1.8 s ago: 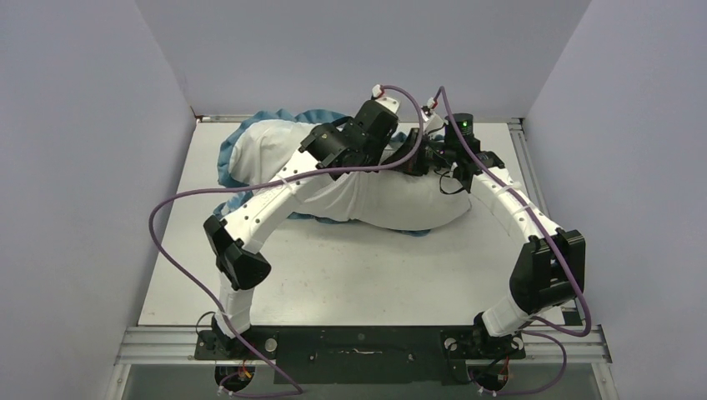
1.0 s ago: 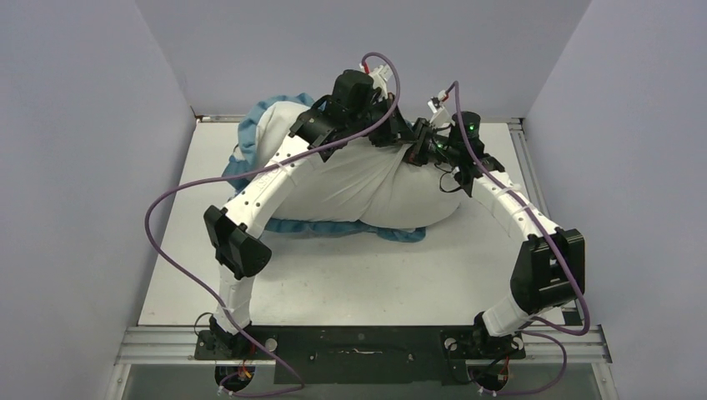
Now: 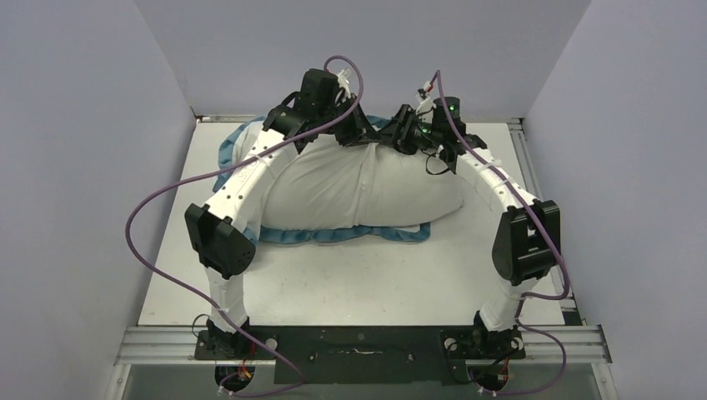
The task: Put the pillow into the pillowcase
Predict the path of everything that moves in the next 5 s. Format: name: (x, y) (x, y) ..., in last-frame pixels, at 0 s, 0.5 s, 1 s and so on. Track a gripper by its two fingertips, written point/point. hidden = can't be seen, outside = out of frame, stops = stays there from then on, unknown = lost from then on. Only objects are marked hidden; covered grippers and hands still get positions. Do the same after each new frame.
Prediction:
white pillow: (353, 180) (353, 176) (356, 169) (359, 166) (352, 165) (351, 155) (358, 144) (364, 134) (362, 138) (362, 138) (352, 144)
blue and white patterned pillowcase: (312, 185) (309, 180) (314, 175) (320, 168) (310, 168) (309, 159) (312, 150) (315, 143) (318, 149) (318, 149) (312, 154)
robot's left gripper: (380, 140)/(382, 139) (374, 136)/(375, 135) (388, 136)/(390, 135) (408, 140)/(411, 139) (353, 125)/(385, 118) (322, 182)/(354, 180) (335, 186)/(363, 183) (337, 178)/(362, 176) (334, 147)/(363, 146) (343, 153)/(361, 154) (346, 157)/(348, 157)
robot's right gripper: (370, 139)/(378, 146) (416, 121)/(445, 130) (417, 155)/(434, 168) (420, 167)/(423, 171) (419, 166)/(427, 175) (417, 146)/(435, 164) (434, 120)/(457, 137) (411, 127)/(437, 138) (409, 145)/(435, 154) (405, 149)/(432, 157) (401, 154)/(430, 159)

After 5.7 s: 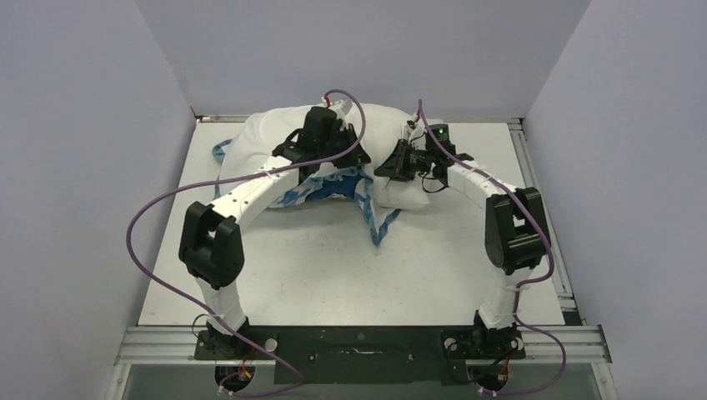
white pillow: (337, 152) (330, 165) (337, 182) (336, 186) (335, 191) (334, 222) (332, 223) (331, 221) (331, 222) (327, 225) (314, 195)
blue and white patterned pillowcase: (304, 161) (296, 179) (297, 203) (294, 205) (293, 207) (304, 240) (304, 241) (303, 239) (303, 241) (305, 241) (281, 197)
robot's left gripper: (371, 160)/(372, 160) (386, 166)/(388, 166) (363, 195)/(365, 195) (357, 197)/(358, 197) (360, 185)/(362, 185) (378, 200)/(381, 201) (322, 149)/(352, 153) (327, 168)/(354, 160) (340, 161)/(342, 160) (371, 152)/(372, 152) (395, 152)/(396, 152)
robot's right gripper: (374, 175)/(375, 175) (370, 181)/(371, 182) (372, 168)/(398, 168) (348, 169)/(372, 164) (340, 186)/(340, 187) (343, 181)/(345, 182) (380, 166)/(404, 167) (375, 151)/(404, 151) (370, 159)/(395, 158) (368, 179)/(370, 180) (365, 192)/(367, 193)

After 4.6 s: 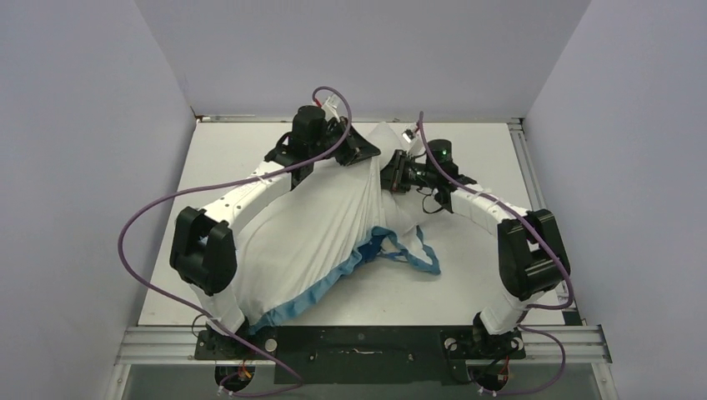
white pillow: (326, 227) (309, 183) (332, 187) (322, 179) (305, 171) (308, 191) (311, 211) (315, 222) (322, 215) stops
blue and white patterned pillowcase: (306, 241) (271, 181) (287, 187) (279, 178) (267, 171) (272, 198) (276, 225) (281, 241) (285, 235) stops
robot's left gripper: (380, 151)/(381, 150) (386, 152)/(387, 151) (355, 157)/(357, 156) (373, 153)/(374, 153) (381, 167)/(382, 166) (371, 190)/(383, 184) (367, 182)/(381, 169) (361, 182)/(374, 164) (369, 174)/(371, 172) (368, 173)/(369, 171) (369, 177)/(377, 166)
robot's right gripper: (366, 184)/(368, 185) (367, 190)/(370, 191) (398, 180)/(425, 186) (396, 197)/(406, 205) (374, 169)/(375, 171) (378, 178)/(379, 179) (367, 182)/(369, 182) (362, 179)/(364, 179) (315, 200)/(317, 198) (387, 167)/(410, 172) (406, 196)/(417, 204)

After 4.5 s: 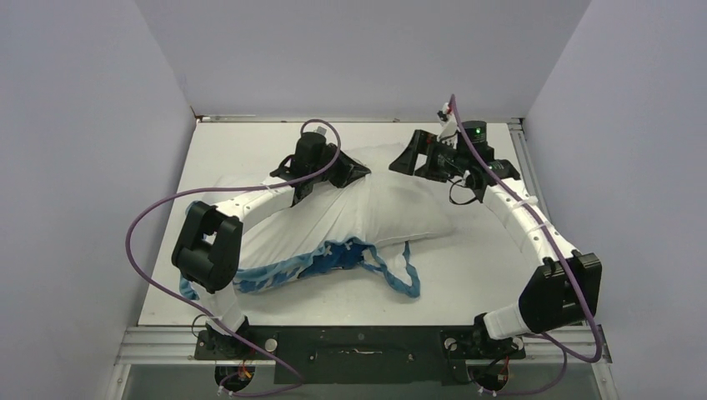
white pillow: (325, 215) (323, 215) (310, 207) (315, 191) (320, 187) (314, 181) (314, 173) (343, 143) (380, 128) (398, 137) (402, 164)
blue and white patterned pillowcase: (285, 234) (285, 234) (278, 222) (278, 201) (282, 203) (277, 201) (279, 194) (313, 180) (393, 125) (426, 115) (428, 137)
robot's left gripper: (368, 173)/(369, 171) (369, 177)/(378, 166) (367, 173)/(383, 155) (379, 170)/(380, 168) (357, 153)/(358, 151) (348, 143)/(348, 141) (344, 134)/(344, 132) (357, 102)/(356, 100) (397, 96)/(396, 94) (329, 230)/(335, 203) (310, 236)/(315, 206)
robot's right gripper: (390, 167)/(414, 173) (405, 196)/(413, 202) (370, 189)/(373, 189) (371, 184)/(384, 186) (419, 170)/(445, 183) (387, 211)/(408, 228) (366, 204)/(367, 205) (402, 105)/(403, 107) (398, 26)/(398, 26) (346, 174)/(347, 175) (345, 183)/(346, 184)

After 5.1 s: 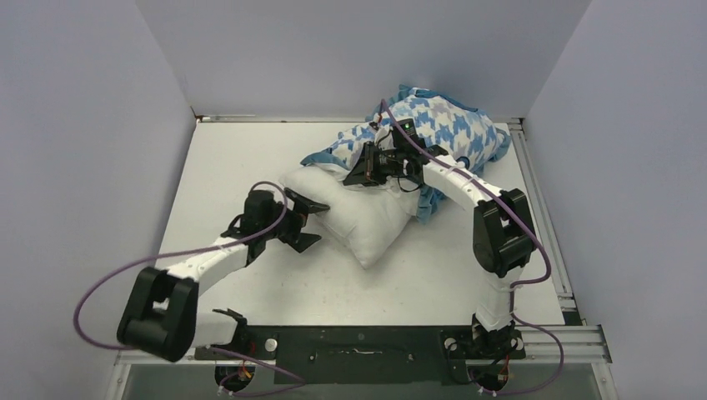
white pillow: (403, 171) (413, 150) (412, 131) (419, 118) (430, 122) (440, 144) (451, 167) (455, 177) (457, 175) (440, 181) (427, 198)
blue and white patterned pillowcase: (429, 143) (433, 133) (430, 124) (431, 113) (437, 119) (446, 143) (455, 168) (459, 179) (461, 176) (444, 184) (430, 201)
robot's left gripper: (321, 235)/(329, 207) (368, 162)/(369, 160) (367, 118)/(368, 116) (375, 106)/(376, 105) (382, 99)/(383, 97) (386, 160)/(388, 159) (393, 183)/(394, 181) (396, 185)/(397, 184) (395, 185)/(396, 184) (382, 166)/(383, 164) (368, 144)/(370, 143)
robot's right gripper: (345, 183)/(347, 183) (331, 149)/(332, 150) (309, 114)/(309, 115) (296, 97)/(296, 99) (295, 93)/(294, 95) (312, 150)/(313, 151) (335, 157)/(365, 152) (381, 187)/(415, 177) (390, 217)/(393, 216) (339, 166)/(341, 166) (306, 154)/(307, 154)

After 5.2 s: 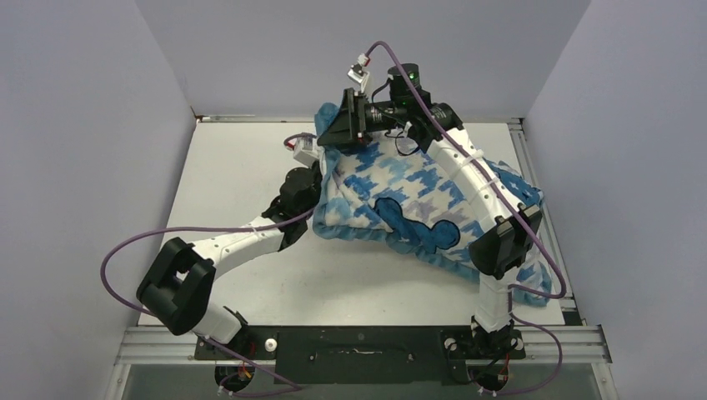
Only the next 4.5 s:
white pillow: (425, 207) (426, 196) (399, 171) (317, 113) (338, 157) (324, 152) (317, 139) (313, 132) stops
blue and white patterned pillowcase: (428, 209) (427, 200) (400, 179) (317, 139) (331, 183) (310, 172) (297, 160) (293, 155) stops
robot's left gripper: (363, 163)/(365, 162) (352, 160)/(353, 159) (337, 124)/(338, 123) (277, 11)/(279, 10) (383, 122)/(385, 122) (375, 153)/(377, 153) (365, 132)/(367, 131) (355, 120)/(356, 118) (351, 115)/(352, 114) (349, 115)/(350, 114)
robot's right gripper: (318, 142)/(326, 146) (380, 132)/(408, 135) (393, 140)/(421, 145) (391, 122)/(418, 129) (431, 144)/(457, 157) (436, 152)/(464, 164) (379, 193)/(396, 204) (356, 185)/(364, 196) (368, 163)/(381, 176) (341, 170)/(351, 183)

